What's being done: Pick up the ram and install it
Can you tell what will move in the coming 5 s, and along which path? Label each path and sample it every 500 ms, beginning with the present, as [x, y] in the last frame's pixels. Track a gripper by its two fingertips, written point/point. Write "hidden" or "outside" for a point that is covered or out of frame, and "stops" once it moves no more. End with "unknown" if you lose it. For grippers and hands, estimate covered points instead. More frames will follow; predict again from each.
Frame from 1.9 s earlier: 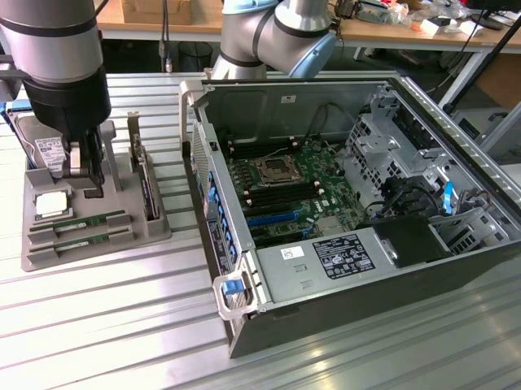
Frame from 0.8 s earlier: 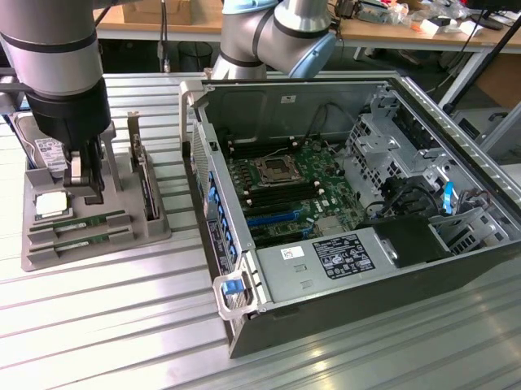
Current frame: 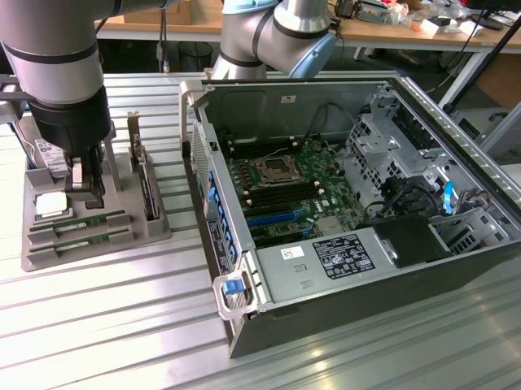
gripper: [97, 194]/[96, 205] [97, 197]/[96, 208] [97, 200]/[96, 210] [95, 203]/[95, 214] [96, 206]/[95, 216] [97, 210]/[96, 220] [98, 213]/[97, 224] [97, 215]/[97, 226] [92, 219]/[92, 230] [89, 226]/[89, 237] [88, 230]/[88, 241]

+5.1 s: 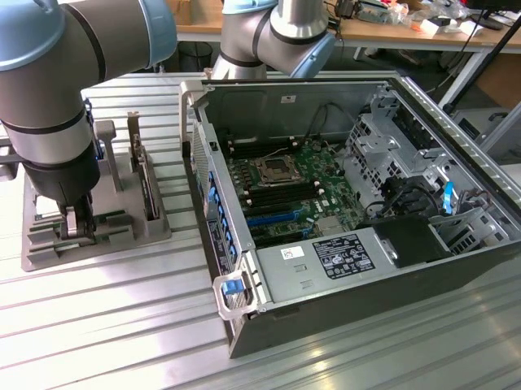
green RAM stick: [80, 242] [80, 241] [80, 240] [79, 238] [78, 236] [77, 234] [77, 232] stops
gripper: [88, 230]/[88, 241] [88, 235]/[88, 237] [88, 235]/[88, 236] [88, 235]/[88, 236] [87, 232]/[87, 234] [85, 229]/[85, 230] [84, 226]/[84, 227] stops

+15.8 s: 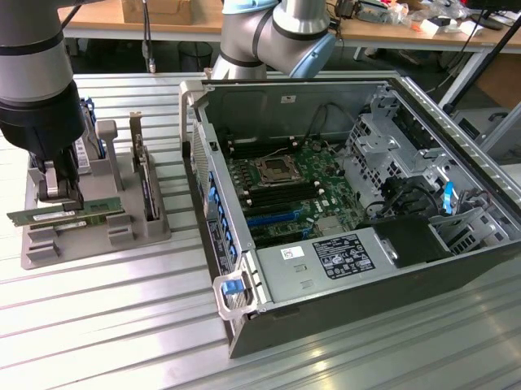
green RAM stick: [65, 212] [65, 211] [64, 211] [64, 210] [63, 209] [62, 207] [61, 205] [60, 203] [59, 202] stops
gripper: [75, 204]/[75, 206] [74, 203]/[74, 204] [74, 203]/[74, 204] [74, 202]/[74, 203] [73, 201]/[73, 202] [73, 200]/[73, 201] [72, 197]/[72, 199] [71, 196]/[71, 197] [70, 194]/[70, 195] stops

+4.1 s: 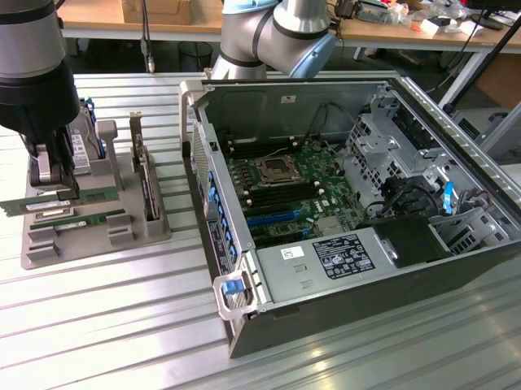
green RAM stick: [59, 202] [58, 200] [57, 199] [57, 198] [57, 197] [57, 197] [56, 195] [55, 194] stops
gripper: [70, 193]/[70, 195] [69, 192]/[69, 193] [69, 191]/[69, 192] [68, 189]/[68, 190] [67, 189]/[67, 190] [67, 189]/[67, 190] [66, 187]/[66, 188] [66, 185]/[66, 186] [65, 183]/[65, 184] stops

